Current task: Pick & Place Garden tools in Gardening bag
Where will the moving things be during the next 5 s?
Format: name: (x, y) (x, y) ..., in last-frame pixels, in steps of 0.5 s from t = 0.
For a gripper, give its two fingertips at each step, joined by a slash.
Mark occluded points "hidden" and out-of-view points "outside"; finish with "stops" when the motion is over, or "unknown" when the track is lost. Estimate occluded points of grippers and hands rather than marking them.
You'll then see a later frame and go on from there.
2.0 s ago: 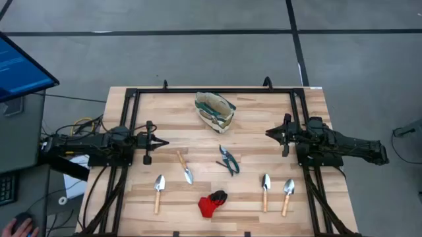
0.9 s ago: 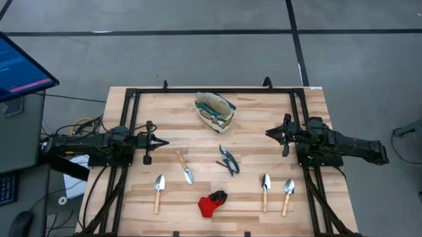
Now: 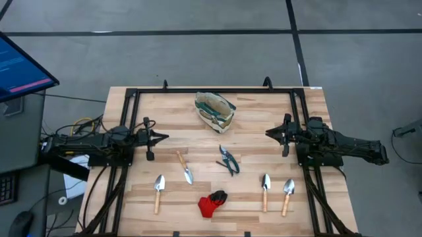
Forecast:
left gripper: (169, 136)/(169, 137) (169, 134)/(169, 136) (165, 133)/(165, 134) (165, 131)/(165, 132) (179, 123)/(179, 124) (197, 131)/(197, 132) (214, 143)/(214, 145) (221, 126)/(220, 129) (222, 157)/(223, 165) (209, 182)/(205, 188) (213, 194)/(208, 199)

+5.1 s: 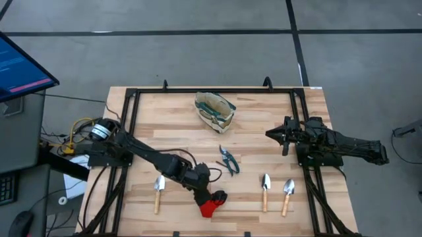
red and black gardening gloves: (212, 203) (212, 203) (212, 203) (212, 203) (212, 203) (212, 203) (211, 205) (211, 195) (212, 183) (215, 152) (217, 121)
left gripper: (214, 196)/(208, 201) (225, 195)/(221, 201) (237, 192)/(240, 197) (231, 194)/(233, 202) (225, 197)/(226, 206) (216, 198)/(215, 208) (212, 203)/(211, 208) (213, 194)/(213, 197) (215, 182)/(215, 185) (217, 150)/(216, 154) (219, 119)/(217, 123)

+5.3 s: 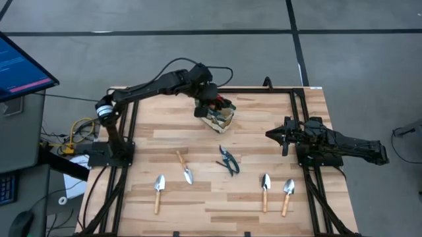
left gripper: (220, 100)/(218, 104) (219, 102)/(217, 106) (219, 104)/(216, 108) (219, 106)/(215, 110) (220, 105)/(212, 109) (214, 96)/(205, 102) (196, 116)/(187, 121) (186, 141)/(176, 144) (187, 155)/(175, 156) (189, 161)/(177, 161) (188, 161)/(177, 161)

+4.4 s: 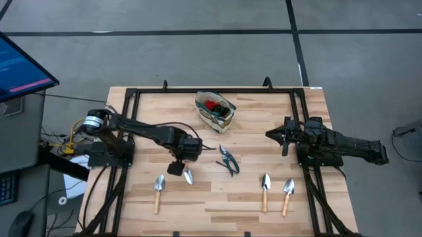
narrow trowel with wooden handle: (185, 168) (185, 168) (185, 168) (185, 168) (185, 168) (185, 168) (185, 168) (185, 168) (184, 168) (183, 167) (186, 150)
left gripper: (189, 161)/(177, 161) (189, 163)/(177, 162) (187, 155)/(176, 155) (186, 150)/(175, 150) (186, 148)/(174, 148) (186, 152)/(174, 151) (189, 163)/(176, 159) (190, 164)/(177, 161) (187, 163)/(178, 162) (185, 160)/(181, 160) (187, 144)/(185, 145)

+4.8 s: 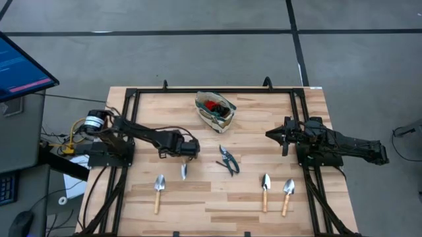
narrow trowel with wooden handle: (184, 163) (188, 131) (193, 105) (201, 105) (204, 106) (206, 106) (208, 108) (210, 111) (210, 112) hidden hidden
left gripper: (187, 157)/(183, 157) (188, 126)/(189, 126) (191, 101)/(195, 102) (199, 100)/(203, 101) (202, 101)/(206, 102) (204, 102)/(208, 103) (206, 104)/(210, 106) (208, 108)/(212, 109) (206, 107)/(214, 110) (203, 105)/(216, 110) (200, 95)/(212, 101)

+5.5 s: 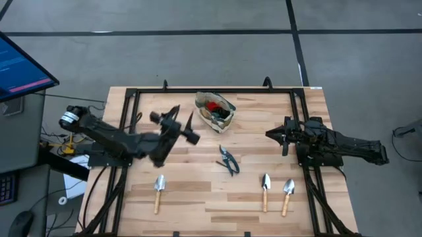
left gripper: (179, 105)/(193, 111) (177, 146)/(185, 156) (182, 168)/(184, 177) (183, 165)/(183, 174) (176, 155)/(175, 164) (174, 161)/(172, 172) (173, 165)/(171, 176) (173, 165)/(171, 177) (173, 165)/(171, 177) (173, 165)/(171, 177) (170, 153)/(171, 163)
right gripper: (265, 135)/(266, 132) (266, 131)/(266, 128) (266, 132)/(266, 129) (265, 145)/(264, 142) (262, 165)/(261, 163) (274, 183)/(271, 180) (286, 196)/(282, 193) (275, 196)/(271, 193) (253, 186)/(250, 183) (226, 163)/(223, 161) (231, 150)/(229, 145)

